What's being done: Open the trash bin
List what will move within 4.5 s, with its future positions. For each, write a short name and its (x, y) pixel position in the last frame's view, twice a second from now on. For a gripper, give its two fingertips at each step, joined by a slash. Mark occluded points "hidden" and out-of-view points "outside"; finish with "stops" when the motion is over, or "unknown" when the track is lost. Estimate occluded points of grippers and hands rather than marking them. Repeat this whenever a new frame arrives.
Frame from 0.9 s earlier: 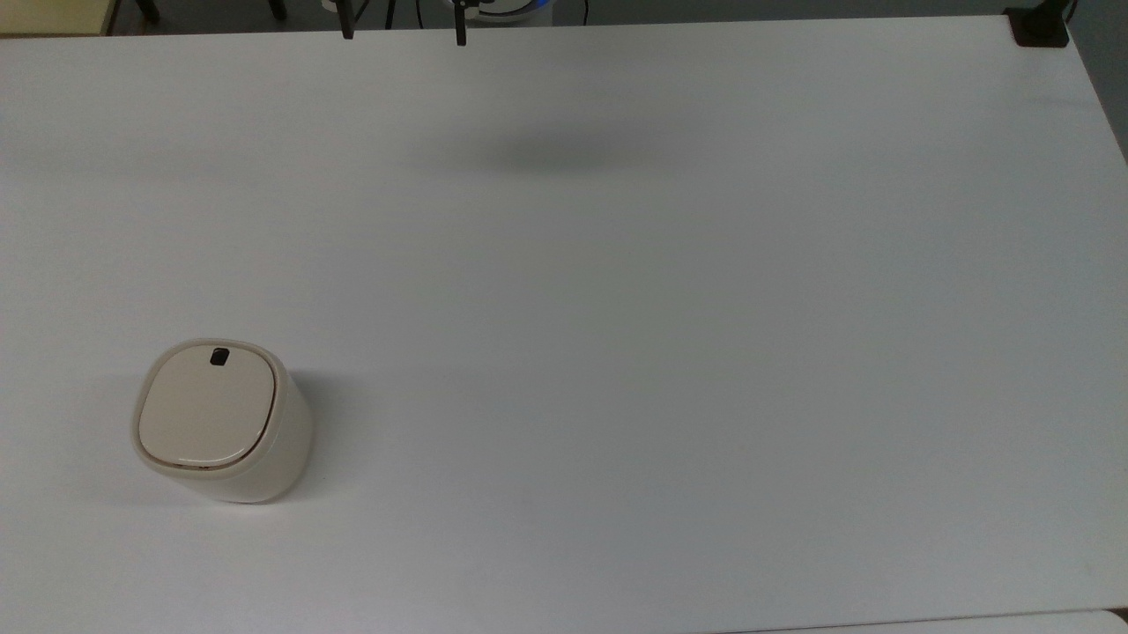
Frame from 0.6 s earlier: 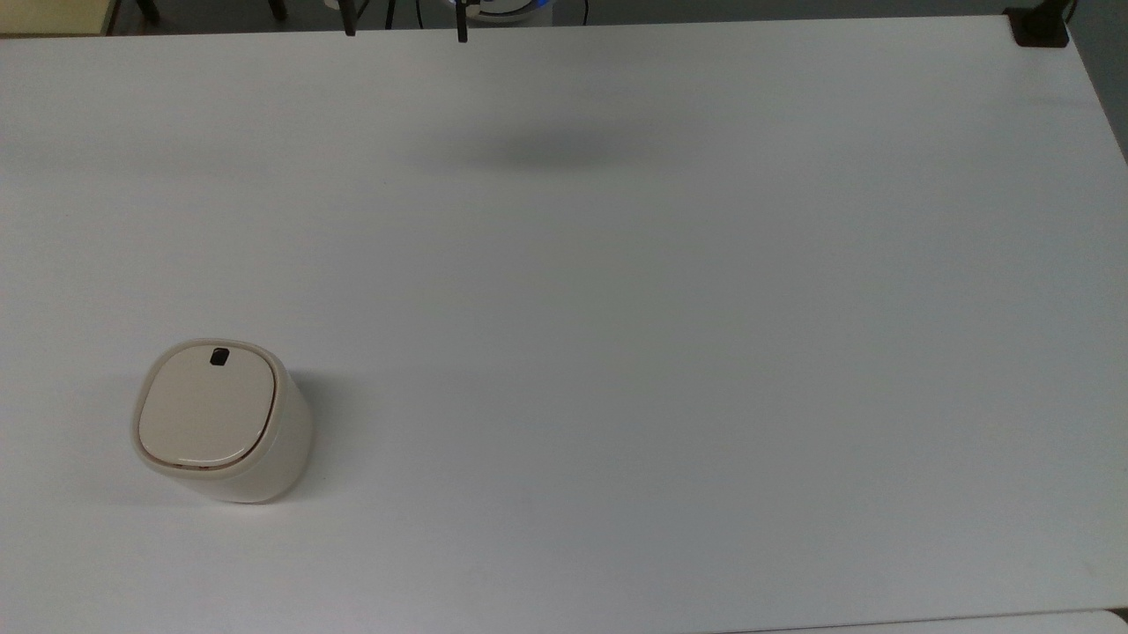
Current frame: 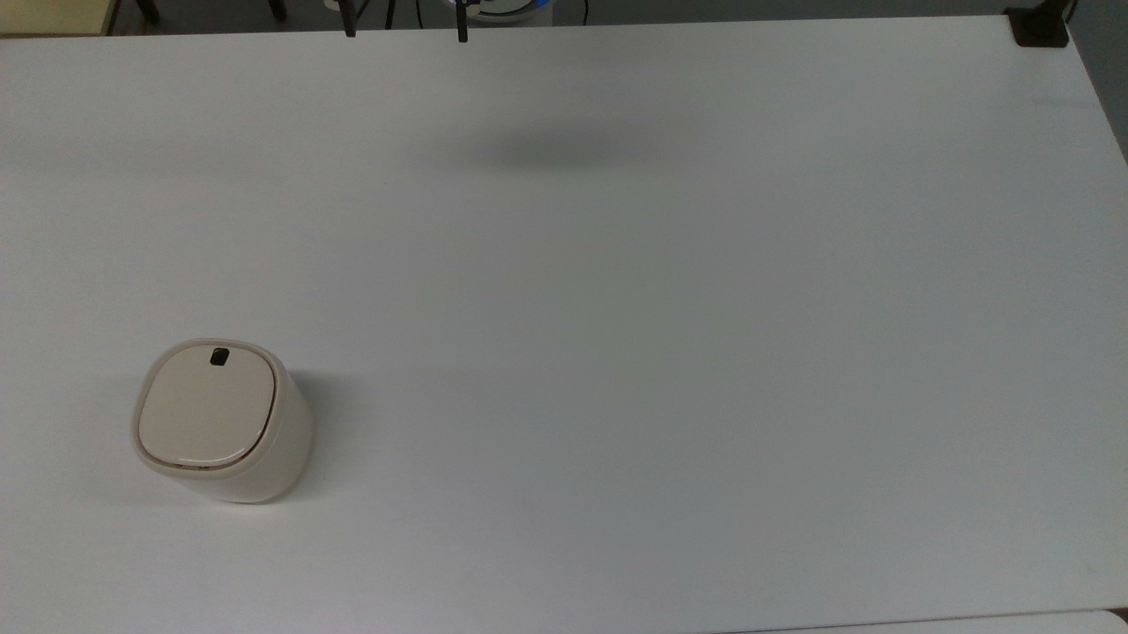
cream trash bin lid: (206, 407) (206, 407) (206, 407) (206, 407) (206, 407) (206, 407) (204, 407) (184, 411) (171, 433) (171, 433)
black two-finger gripper: (351, 35)/(463, 41) (323, 89)/(420, 91) (272, 210)/(297, 217) (177, 308)/(188, 308) (199, 353)/(209, 353) (210, 361)/(220, 361) (206, 363)/(217, 363) (182, 318)/(192, 318) (261, 196)/(274, 200) (372, 106)/(411, 129)

